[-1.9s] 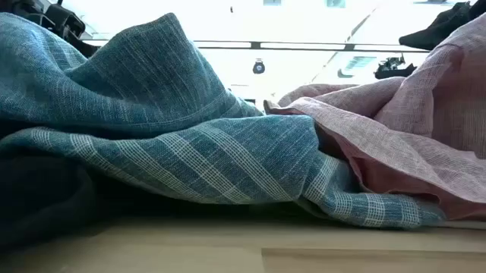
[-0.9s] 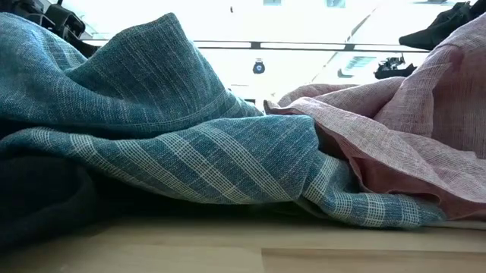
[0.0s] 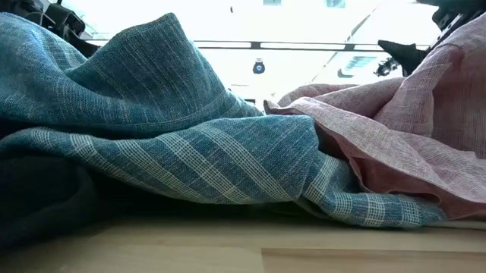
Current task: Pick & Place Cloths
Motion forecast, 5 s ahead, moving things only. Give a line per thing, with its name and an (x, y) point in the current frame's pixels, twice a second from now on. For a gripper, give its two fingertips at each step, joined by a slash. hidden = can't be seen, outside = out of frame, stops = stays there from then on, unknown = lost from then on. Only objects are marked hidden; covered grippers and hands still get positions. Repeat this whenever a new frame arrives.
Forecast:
light pink shirt: (414, 129) (414, 129) (414, 129) (414, 129) (414, 129) (414, 129) (414, 129) (415, 129) (421, 130) (421, 129) (399, 110)
robot's right gripper: outside/(379, 40) outside outside outside/(330, 31) (335, 18)/(337, 70) (357, 36)/(330, 65) (362, 99)/(330, 109) (368, 118)/(348, 125) (407, 136)/(392, 141) (396, 149)/(396, 149) (351, 78)/(351, 78)

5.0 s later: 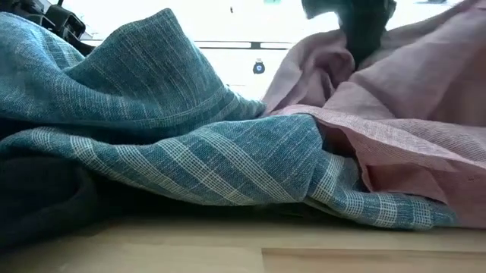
light pink shirt: (399, 110) (364, 85) (319, 61) (349, 37) (382, 35) (360, 46) (357, 60) (372, 76) (381, 74) (359, 79) (368, 92)
robot's right gripper: (351, 78)/(351, 78) outside outside outside outside outside (345, 16)/(345, 16) (370, 40)/(370, 40) (363, 36)/(364, 36) (354, 45)/(355, 45) (368, 75)/(368, 75)

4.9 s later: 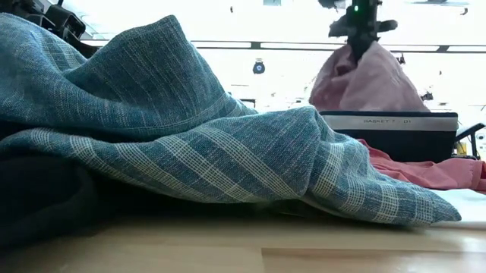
light pink shirt: (368, 89) (372, 104) (377, 114) (380, 118) (381, 122) stops
robot's left gripper: (133, 79)/(120, 66) (133, 79)/(120, 66) (133, 79)/(120, 66) (133, 79)/(120, 66) (133, 79)/(120, 66) (133, 79)/(120, 66) (133, 76)/(121, 62) (130, 60)/(106, 40) (129, 19)/outside (146, 77)/(131, 50) (145, 107)/(120, 90)
robot's right gripper: (364, 67)/(364, 67) (365, 104)/(365, 104) (370, 127)/(370, 127) (366, 132)/(370, 131) (359, 105)/(374, 106) (363, 69)/(379, 75) (359, 47)/(373, 56) (354, 36)/(366, 47) (348, 36)/(359, 47) stops

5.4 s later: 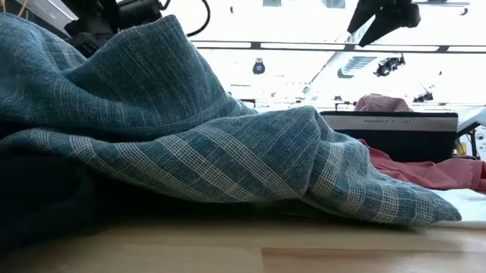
blue plaid shirt: (187, 129) (187, 128) (186, 129) (195, 108) (215, 62) (220, 32) (215, 52) (209, 56) (211, 55) (228, 59) (280, 52)
robot's left gripper: (146, 131)/(123, 118) (147, 149)/(126, 140) (137, 139)/(136, 138) (185, 36)/(185, 36) outside outside outside outside outside outside outside
robot's right gripper: (350, 34)/(361, 46) (350, 34)/(361, 46) (349, 33)/(360, 45) (345, 29)/(356, 43) (328, 12)/(338, 28) outside/(293, 6) outside outside outside outside outside

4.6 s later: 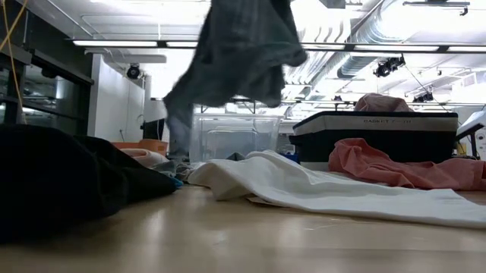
blue plaid shirt: (232, 60) (292, 50) (325, 51) (358, 51) (361, 64) (361, 88) (365, 109) (365, 116) stops
robot's left gripper: outside outside outside (202, 29)/(200, 19) (190, 34)/(188, 22) (182, 27)/(179, 15) (181, 29)/(178, 16) stops
robot's right gripper: outside outside outside outside (356, 19)/(356, 19) (364, 70)/(364, 70) (362, 115)/(362, 115) (365, 146)/(366, 146) (362, 159)/(362, 159) (355, 140)/(361, 141) (353, 102)/(366, 104)

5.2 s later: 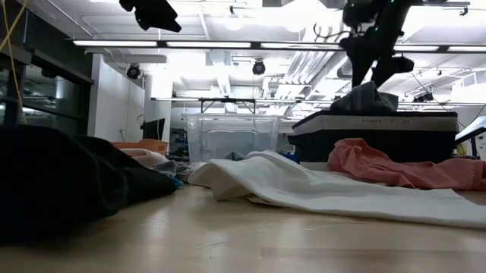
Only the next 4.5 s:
blue plaid shirt: (364, 115) (364, 115) (365, 119) (366, 125) (366, 127) (366, 129) (364, 126) (363, 121) stops
robot's right gripper: (355, 89)/(367, 94) (367, 69)/(367, 69) (365, 96)/(365, 96) (361, 104)/(361, 104) (366, 141)/(366, 141) (364, 144)/(364, 144) (355, 107)/(356, 107) (338, 81)/(338, 81) (342, 112)/(342, 112) (347, 124)/(347, 124)

